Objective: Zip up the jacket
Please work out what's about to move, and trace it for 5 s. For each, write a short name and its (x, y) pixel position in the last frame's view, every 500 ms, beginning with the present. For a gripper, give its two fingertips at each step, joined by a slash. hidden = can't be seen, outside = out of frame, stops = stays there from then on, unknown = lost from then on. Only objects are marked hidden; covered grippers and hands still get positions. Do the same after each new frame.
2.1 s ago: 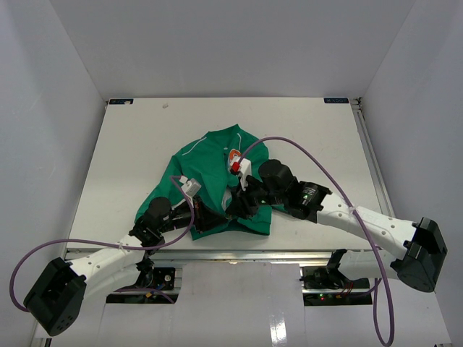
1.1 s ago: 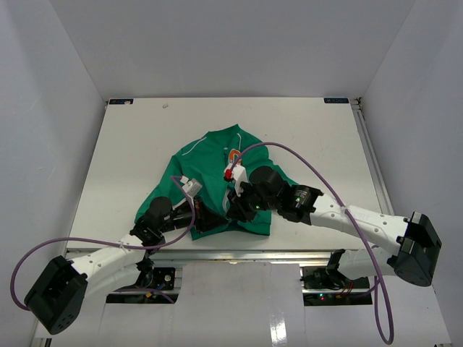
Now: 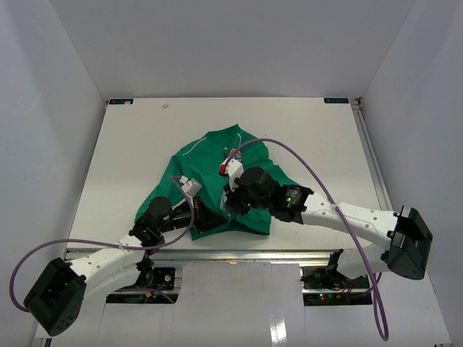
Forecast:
robot's right gripper: (226, 202)/(226, 202) (220, 197)/(220, 197) (215, 189)/(215, 189) (224, 205)/(228, 199) (226, 220)/(229, 214) (226, 218)/(228, 215) (226, 220)/(226, 219) (226, 223)/(226, 222) (227, 213)/(227, 213) (224, 207)/(224, 207) (228, 204)/(228, 204)

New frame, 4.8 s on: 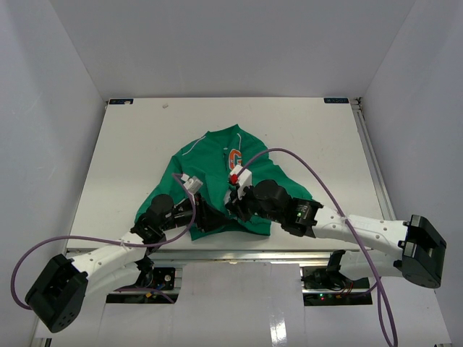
robot's left gripper: (226, 216)/(230, 220) (227, 214)/(232, 219) (230, 213)/(234, 217) (233, 217)/(233, 217) (230, 216)/(230, 216) (229, 218)/(229, 218) (226, 220)/(226, 220) (220, 221)/(220, 221) (213, 204)/(223, 206) (221, 197)/(231, 200) (228, 201)/(228, 201)
robot's right gripper: (225, 205)/(225, 205) (228, 202)/(228, 202) (227, 206)/(227, 206) (226, 208)/(226, 208) (222, 202)/(222, 202) (221, 196)/(221, 196) (222, 183)/(222, 183) (230, 168)/(230, 168) (238, 166)/(238, 166) (232, 175)/(232, 175) (228, 177)/(228, 177)

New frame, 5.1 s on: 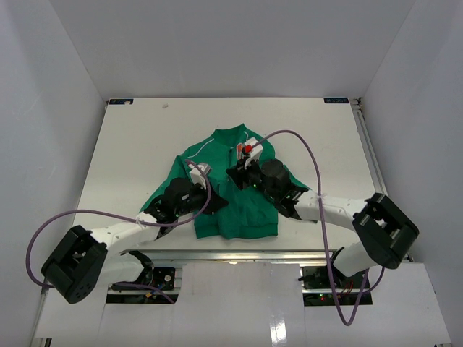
green jacket with orange G: (232, 186) (234, 190) (237, 192) (239, 194) (239, 198) (238, 206) (238, 207) (237, 192) (236, 185) stops
robot's left gripper: (228, 202)/(228, 202) (225, 209)/(225, 209) (224, 208)/(224, 208) (218, 206)/(225, 207) (227, 173)/(239, 175) (233, 187)/(233, 187) (234, 187)/(234, 187) (234, 162)/(236, 163) (214, 154)/(231, 154) (199, 151)/(217, 152) (204, 164)/(220, 171)
robot's right gripper: (227, 169)/(227, 169) (233, 148)/(233, 148) (242, 129)/(242, 129) (245, 136)/(245, 136) (237, 161)/(237, 161) (245, 169)/(245, 169) (247, 164)/(247, 164) (238, 133)/(238, 133) (243, 105)/(255, 98) (261, 140)/(280, 136) (288, 156)/(310, 156)

